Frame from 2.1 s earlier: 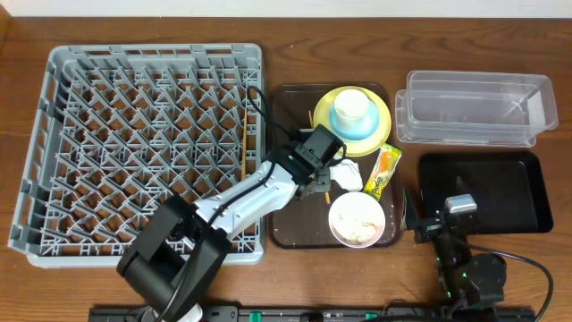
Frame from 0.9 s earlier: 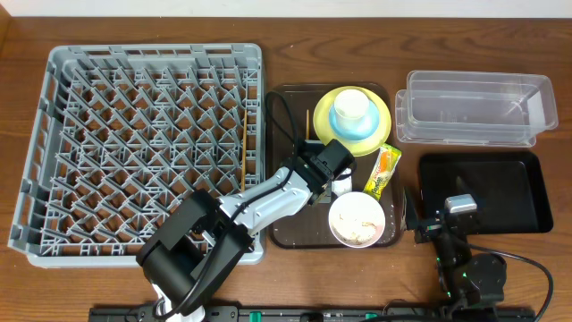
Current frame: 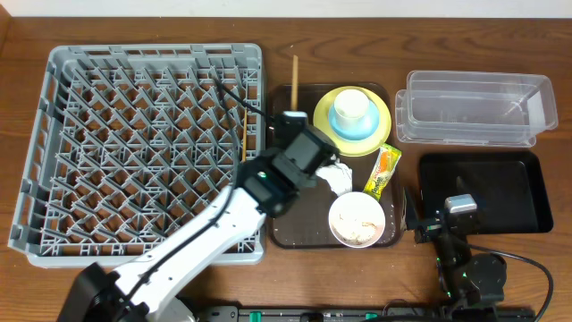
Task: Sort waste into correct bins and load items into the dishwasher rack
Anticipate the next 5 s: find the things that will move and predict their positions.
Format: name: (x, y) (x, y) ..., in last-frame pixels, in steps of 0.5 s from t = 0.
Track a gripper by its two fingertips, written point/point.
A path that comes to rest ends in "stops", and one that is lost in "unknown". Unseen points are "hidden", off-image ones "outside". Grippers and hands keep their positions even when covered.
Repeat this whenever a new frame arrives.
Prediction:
wooden chopstick: (292, 116) (246, 107) hidden hidden (248, 137) stops
left gripper: (289, 134)/(296, 135) (243, 127)/(250, 128) (243, 143)/(256, 146) (205, 126)/(233, 137) (143, 121)/(173, 146) stops
right gripper: (407, 190)/(459, 179) (407, 190)/(459, 179) (407, 190)/(459, 179) (407, 190)/(459, 179) (407, 190)/(459, 179) (407, 190)/(459, 179) (407, 190)/(459, 179) (407, 190)/(459, 179) (407, 190)/(459, 179) (411, 190)/(465, 179) (423, 191)/(478, 181)

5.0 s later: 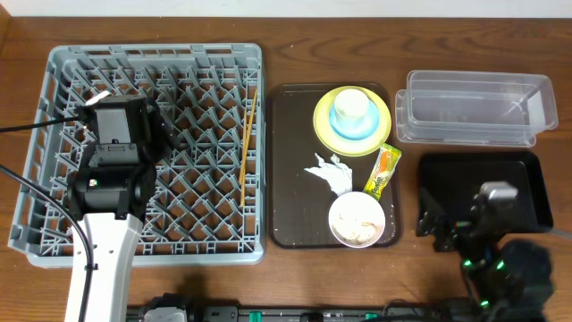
crumpled white napkin: (333, 174) (333, 174) (333, 174) (331, 174) (328, 170) (359, 129) (416, 89) hidden hidden hidden hidden
right gripper: (423, 191)/(478, 181) (418, 161)/(438, 139) (354, 175)/(375, 152) (339, 177)/(352, 164) (325, 174)/(332, 169) (358, 138)/(365, 133) (424, 110)/(433, 103) (425, 128)/(440, 116) (393, 145)/(411, 126) (377, 162)/(398, 142) (372, 178)/(396, 163)

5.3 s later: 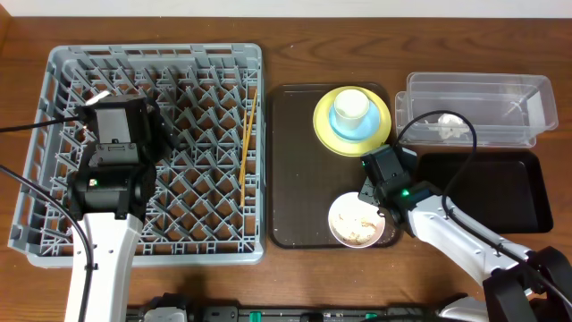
yellow-green snack wrapper: hidden hidden hidden (420, 120) (446, 100) (426, 111) (424, 110) hidden (424, 110) stops
right gripper: (368, 188)/(395, 175) (373, 185)/(390, 177) (383, 173)/(391, 168) (414, 135)/(422, 131) (438, 113)/(446, 109) (424, 117)/(436, 102) (429, 115)/(443, 90) (401, 143)/(418, 119) (340, 202)/(359, 179) (322, 244)/(341, 224) (322, 247)/(341, 227)

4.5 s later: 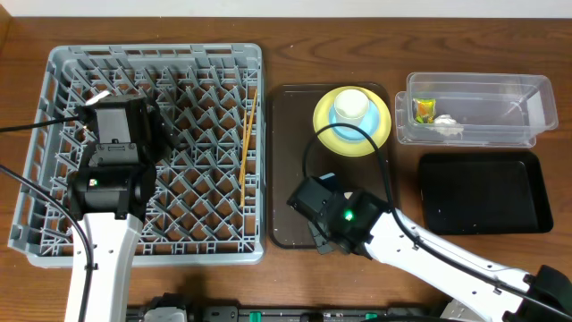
pale pink bowl: (353, 219) (353, 219) (357, 218) (362, 215) (366, 212) (366, 212) (366, 212) (368, 214) (370, 217) (376, 203) (390, 183)
rice and food scraps: hidden hidden hidden (360, 218) hidden hidden hidden hidden hidden hidden (390, 186)
right gripper: (322, 244)/(341, 224) (322, 247)/(341, 227) (325, 247)/(344, 227) (329, 245)/(347, 225) (333, 236)/(351, 220) (335, 241)/(352, 223) (335, 241)/(352, 223) (337, 241)/(351, 226) (339, 241)/(351, 229) (346, 223)/(357, 213) (359, 198)/(369, 190)

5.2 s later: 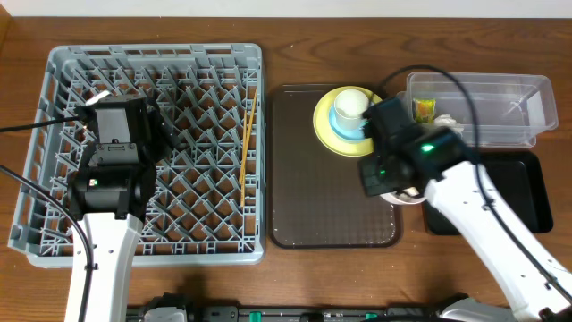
pale pink bowl: (404, 174) (474, 172) (507, 170) (488, 176) (489, 170) (489, 170) (490, 169) (495, 135) (412, 127) (333, 157) (315, 178)
rice and food scraps: (404, 176) (478, 178) (510, 182) (484, 206) (485, 202) stops
right gripper: (372, 186)/(382, 179) (467, 165)/(476, 172) (506, 163)/(512, 170) (496, 174)/(501, 180) (503, 166)/(502, 176) (509, 163)/(507, 173) (511, 161)/(509, 171) (510, 132)/(509, 142) (418, 124)/(421, 134) (327, 159)/(334, 166) (304, 182)/(315, 196)

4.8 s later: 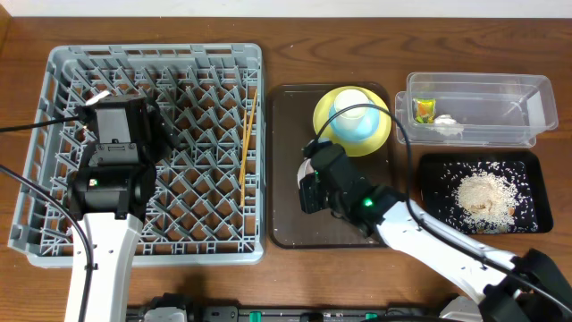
left gripper: (143, 121)/(174, 146) (143, 121)/(174, 146) (143, 121)/(174, 146) (143, 121)/(174, 146) (143, 121)/(174, 146) (162, 109)/(190, 139) (245, 111)/(267, 148) (302, 105)/(326, 134) (337, 101)/(363, 123) (347, 102)/(372, 125) (351, 104)/(376, 125)
right gripper: (306, 182)/(315, 191) (302, 182)/(315, 204) (432, 166)/(424, 199) (442, 168)/(428, 200) stops

